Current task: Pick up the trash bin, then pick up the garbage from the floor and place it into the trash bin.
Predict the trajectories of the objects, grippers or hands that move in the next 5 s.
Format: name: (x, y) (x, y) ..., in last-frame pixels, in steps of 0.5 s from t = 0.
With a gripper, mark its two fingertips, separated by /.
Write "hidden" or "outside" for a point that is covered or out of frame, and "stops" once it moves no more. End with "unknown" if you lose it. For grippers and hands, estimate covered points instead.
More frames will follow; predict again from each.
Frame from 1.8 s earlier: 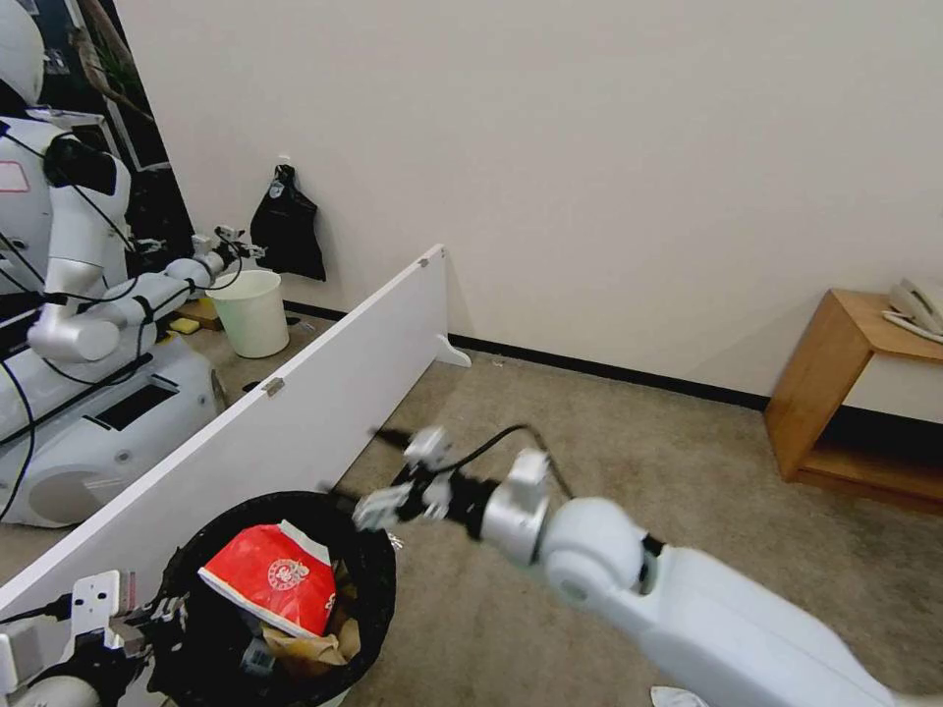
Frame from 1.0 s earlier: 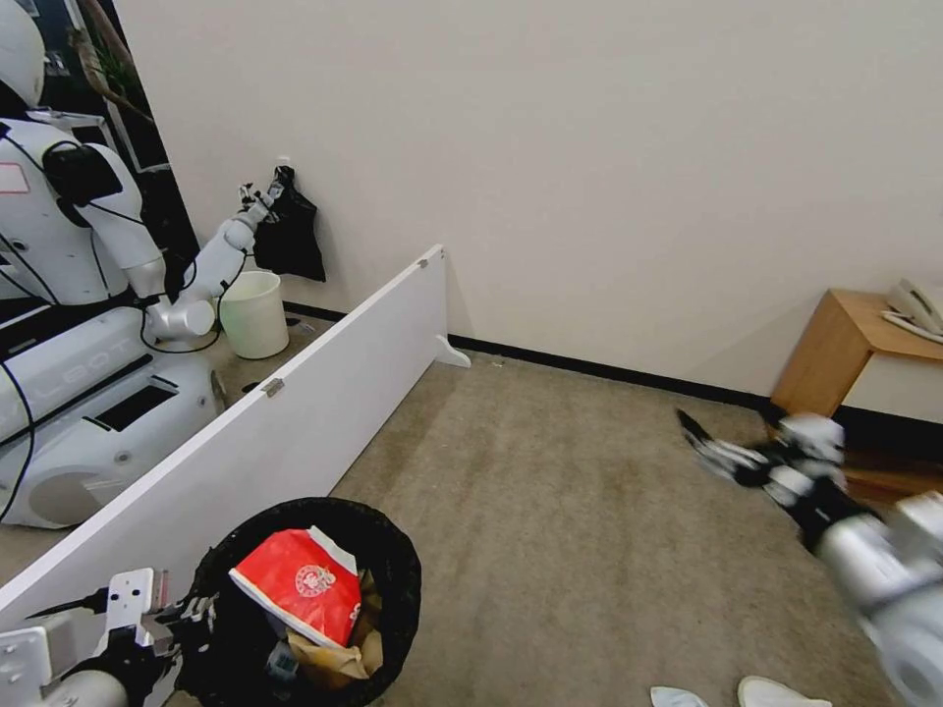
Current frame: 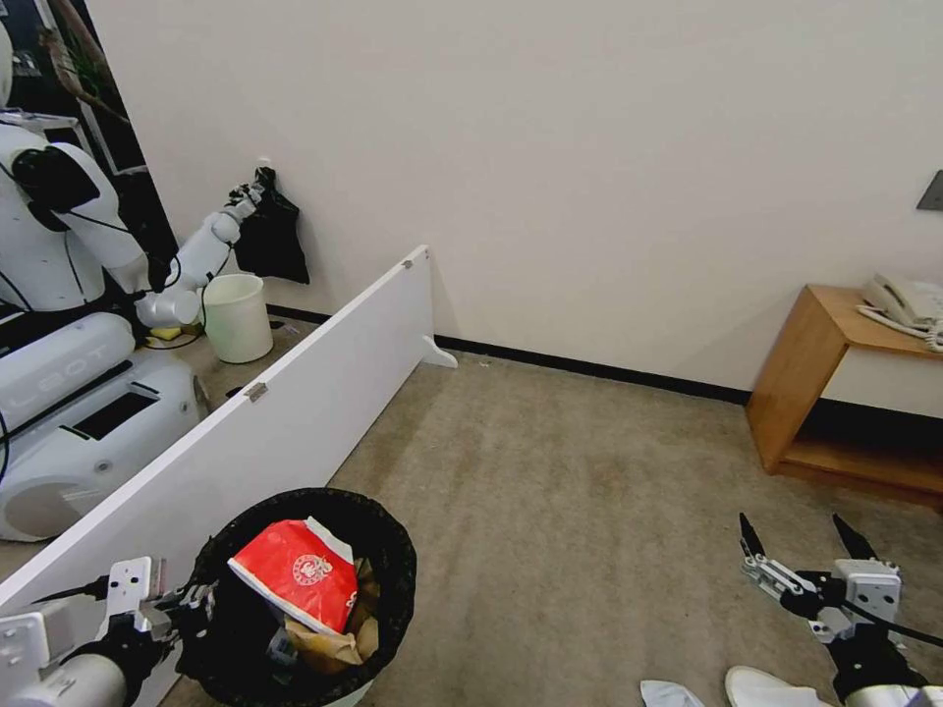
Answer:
light blue face mask: (679, 705) (671, 705) (661, 701) (651, 695) (639, 688) (626, 680) (609, 673) (594, 668) (580, 664) (568, 659) (565, 658)
white slipper: (806, 705) (796, 701) (785, 693) (772, 684) (757, 674) (740, 663) (719, 651) (699, 640) (681, 630) (667, 622) (663, 619)

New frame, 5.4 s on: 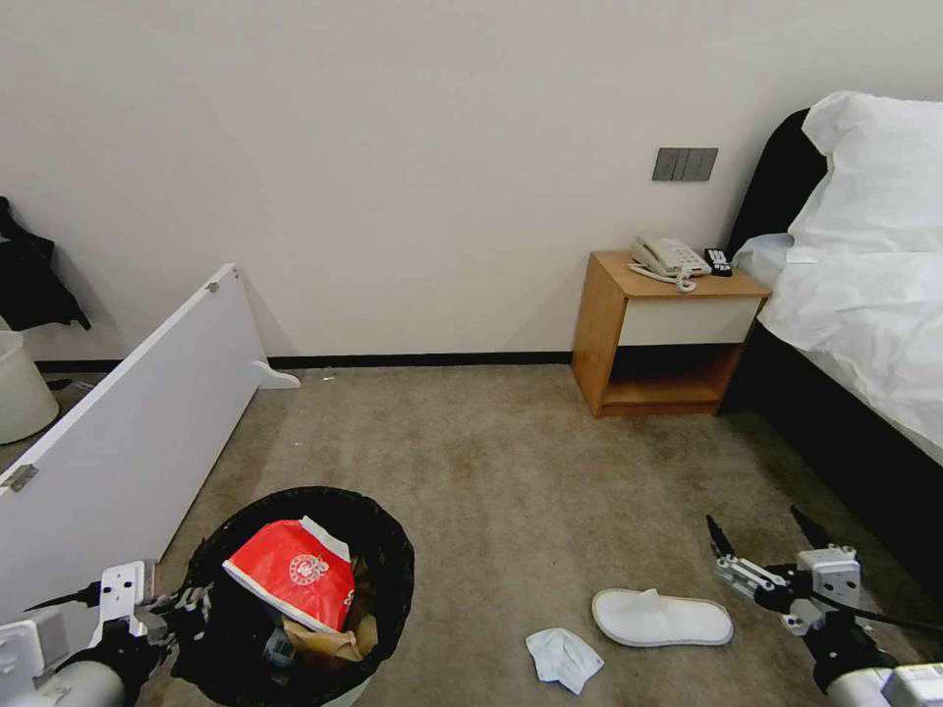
light blue face mask: (564, 658) (564, 658) (564, 658) (564, 658) (564, 658) (564, 658) (564, 658) (567, 642) (577, 601) (588, 561) (583, 493)
robot's left gripper: (212, 578)/(216, 577) (201, 583)/(205, 582) (197, 580)/(200, 579) (193, 583)/(197, 582) (192, 580)/(196, 579) (190, 579)/(194, 577) (190, 579)/(194, 578) (187, 578)/(191, 577) (185, 578)/(189, 577) (191, 576)/(195, 575) (211, 584)/(214, 583)
robot's right gripper: (804, 517)/(718, 522) (701, 531)/(639, 557) (606, 573)/(558, 603) (582, 596)/(537, 628) (593, 618)/(549, 647) (589, 629)/(546, 656) (582, 637)/(547, 659) (589, 656)/(577, 663) (585, 655)/(585, 655) (596, 603)/(595, 603) (619, 489)/(618, 489)

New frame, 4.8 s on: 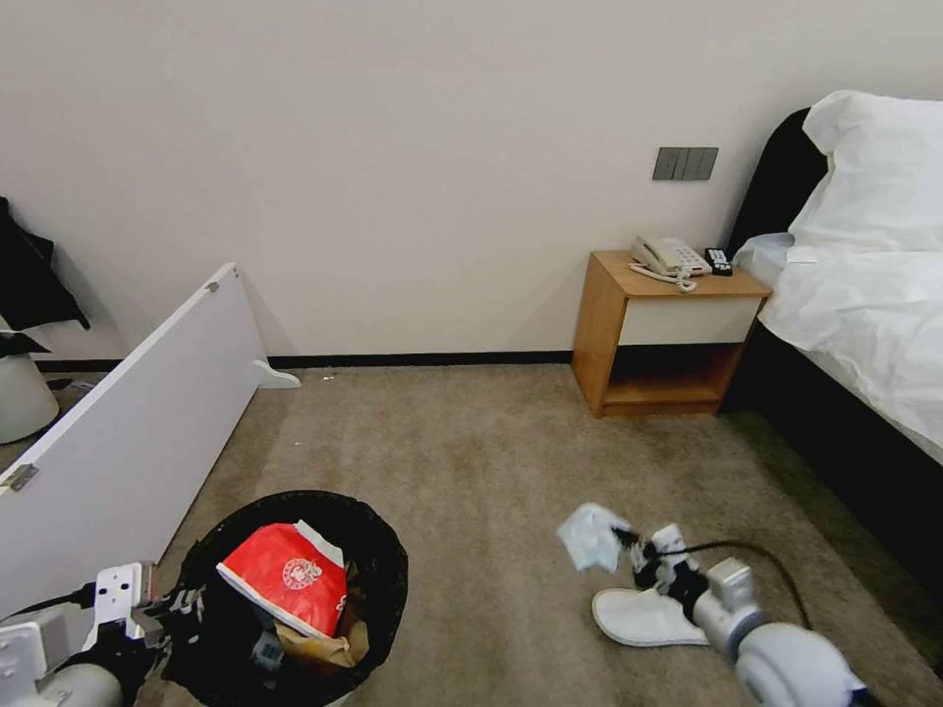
trash bin with black liner: (289, 607) (298, 611) (298, 613) (299, 612) (302, 612) (308, 614) (314, 617) stops
light blue face mask: (594, 536) (549, 449) (434, 442) (344, 486) (325, 541) (325, 576) (333, 590) (348, 594) (364, 597) (376, 584) (385, 569)
robot's left gripper: (202, 580)/(206, 580) (213, 587)/(217, 586) (212, 587)/(216, 586) (214, 585)/(218, 584) (215, 583)/(219, 583) (224, 586)/(228, 585) (230, 592)/(234, 591) (230, 594)/(233, 593) (231, 598)/(235, 597) (233, 606)/(236, 605) (231, 596)/(234, 595)
robot's right gripper: (616, 526)/(616, 527) (588, 422)/(588, 422) (469, 422)/(468, 422) (377, 460)/(377, 461) (356, 516)/(356, 516) (356, 546)/(352, 552) (373, 534)/(347, 576) (389, 525)/(348, 593) (419, 524)/(380, 587) (439, 524)/(402, 581) (485, 452)/(443, 496)

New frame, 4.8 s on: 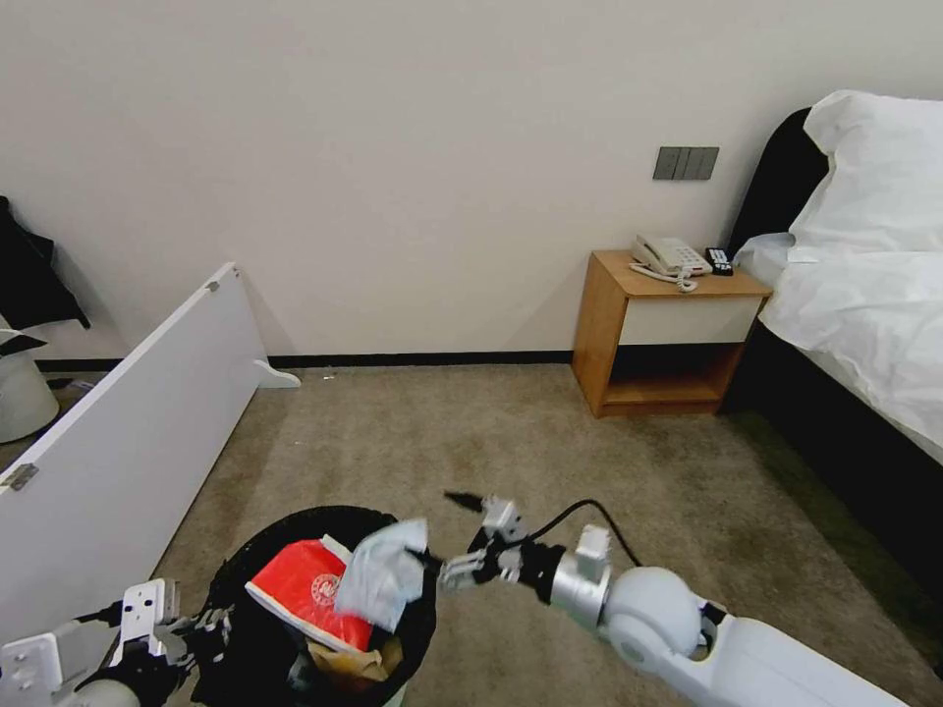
robot's right gripper: (448, 501)/(409, 556) (558, 402)/(513, 432) (538, 413)/(493, 446) (609, 425)/(560, 448) (679, 459)/(625, 474) (720, 496)/(660, 507) (718, 533)/(661, 541) (686, 560)/(636, 571) (671, 581)/(622, 590) (666, 587)/(618, 595) (677, 587)/(630, 599)

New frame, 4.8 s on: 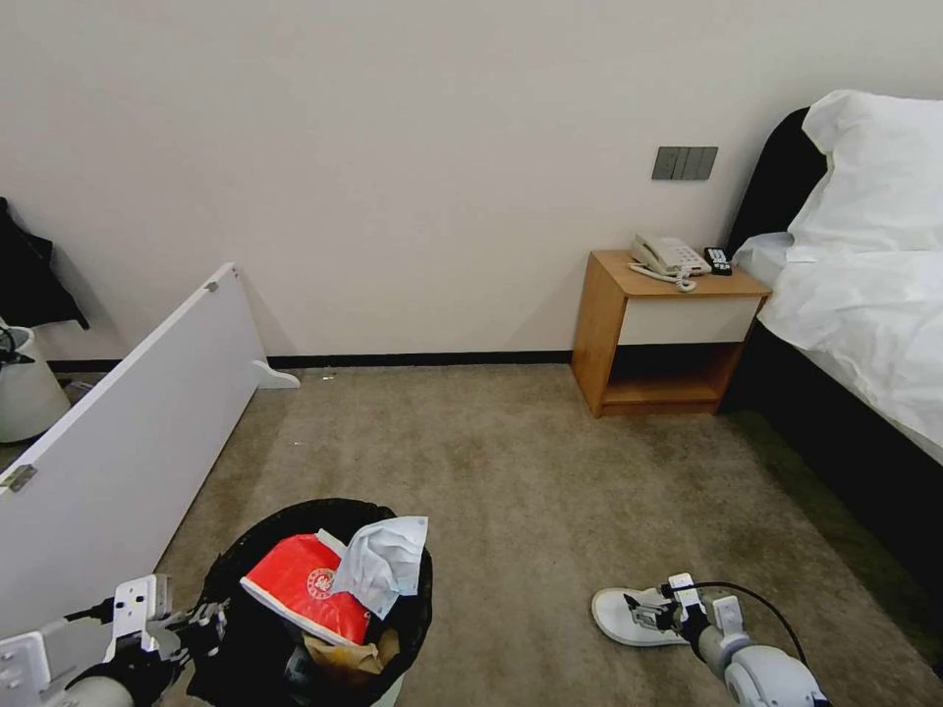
white slipper: (662, 619) (662, 619) (662, 619) (660, 620) (658, 621) (657, 631) (662, 642) (676, 605) (684, 567) (650, 489) (574, 418)
robot's right gripper: (673, 587)/(626, 598) (672, 591)/(627, 605) (670, 595)/(626, 613) (669, 591)/(629, 615) (657, 591)/(623, 614) (637, 594)/(624, 603) (640, 608)/(640, 609) (658, 584)/(658, 584) (669, 527)/(669, 527) (646, 455)/(645, 455) (603, 381)/(602, 381)

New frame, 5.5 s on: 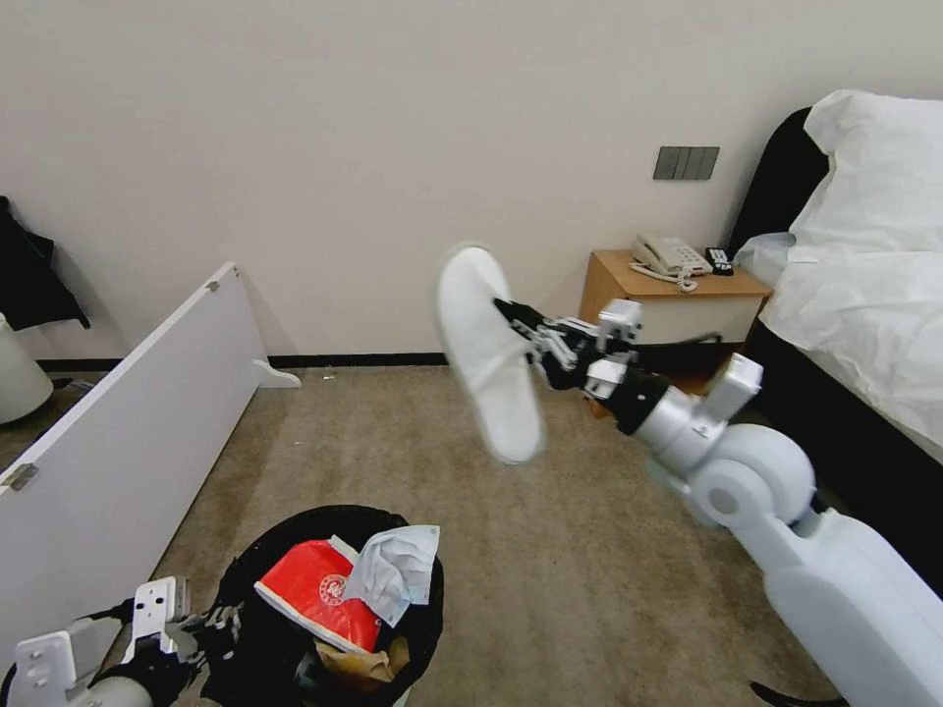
light blue face mask: (392, 570) (393, 569) (392, 569) (392, 573) (391, 577) (391, 581) (393, 584) (393, 587) (393, 588) (391, 590) (389, 594)
white slipper: (489, 352) (413, 377) (380, 430) (370, 478) (360, 506) (349, 521) (351, 529) (353, 541) (346, 553) (342, 561) (346, 567)
robot's right gripper: (502, 307)/(502, 307) (419, 331)/(419, 331) (380, 389)/(380, 389) (359, 448)/(358, 448) (346, 469)/(346, 469) (326, 492)/(325, 493) (327, 512)/(327, 512) (325, 531)/(324, 531) (315, 551)/(315, 551) (306, 563)/(306, 563) (313, 571)/(313, 571)

